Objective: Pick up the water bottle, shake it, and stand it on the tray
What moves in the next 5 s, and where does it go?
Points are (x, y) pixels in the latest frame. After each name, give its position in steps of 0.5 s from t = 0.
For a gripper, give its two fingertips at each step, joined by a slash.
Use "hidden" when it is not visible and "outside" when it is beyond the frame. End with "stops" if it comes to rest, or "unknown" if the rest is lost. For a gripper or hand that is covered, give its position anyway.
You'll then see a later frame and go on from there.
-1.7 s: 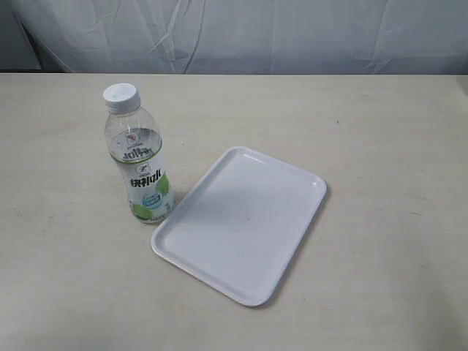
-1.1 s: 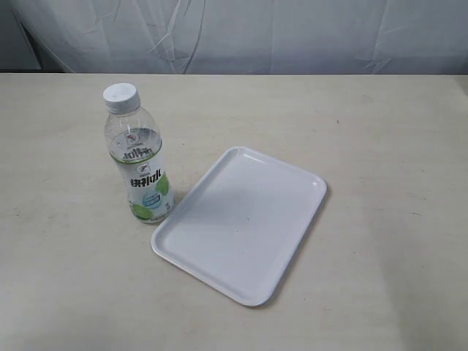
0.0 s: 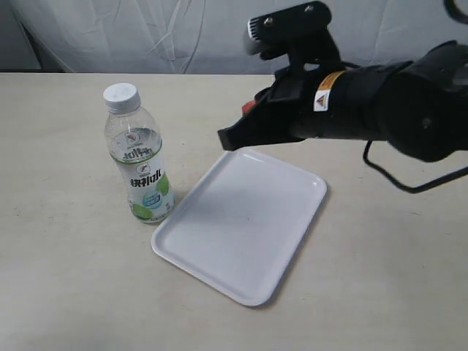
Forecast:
clear water bottle with white cap: (139, 158) (139, 158) (139, 158) (139, 158) (139, 158) (137, 159) (136, 160) (134, 161) (159, 83) (231, 81) (273, 72)
robot's right gripper: (252, 115)/(252, 115) (202, 175)/(202, 175) (202, 181)/(202, 181) (162, 180)/(221, 147) (121, 184)/(180, 144) (92, 161)/(153, 127) (94, 167)/(149, 135) (108, 168)/(149, 145) (105, 85)/(160, 53) (177, 104)/(230, 73) (224, 102)/(277, 71)

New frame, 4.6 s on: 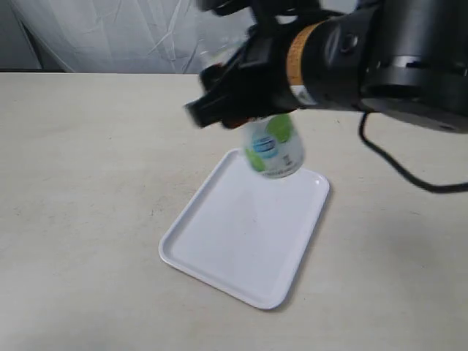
clear water bottle with white cap: (247, 86) (280, 69) (312, 53) (345, 37) (308, 85) (271, 134) (258, 150) (269, 151) (267, 157) (259, 161) (260, 160)
robot's right gripper: (221, 91)/(274, 63) (274, 84)/(331, 64) (269, 104)/(329, 79) (295, 43)/(364, 18) (328, 104)/(389, 98) (215, 167)/(267, 148) (203, 182)/(253, 158) (248, 166)/(291, 135) (232, 154)/(273, 131) (231, 164)/(271, 149) (229, 165)/(269, 151)

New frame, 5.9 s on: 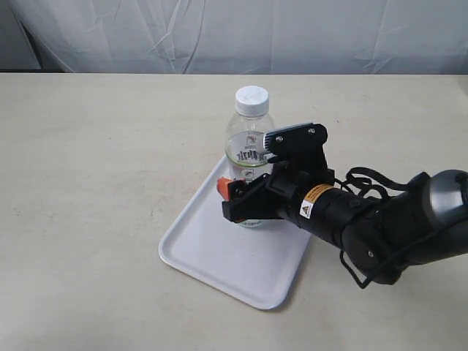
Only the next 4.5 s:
robot's right gripper: (225, 186)/(273, 168) (239, 226)/(286, 206) (279, 229)/(280, 229) (319, 243)/(319, 243) (344, 194)/(344, 194) outside outside stops

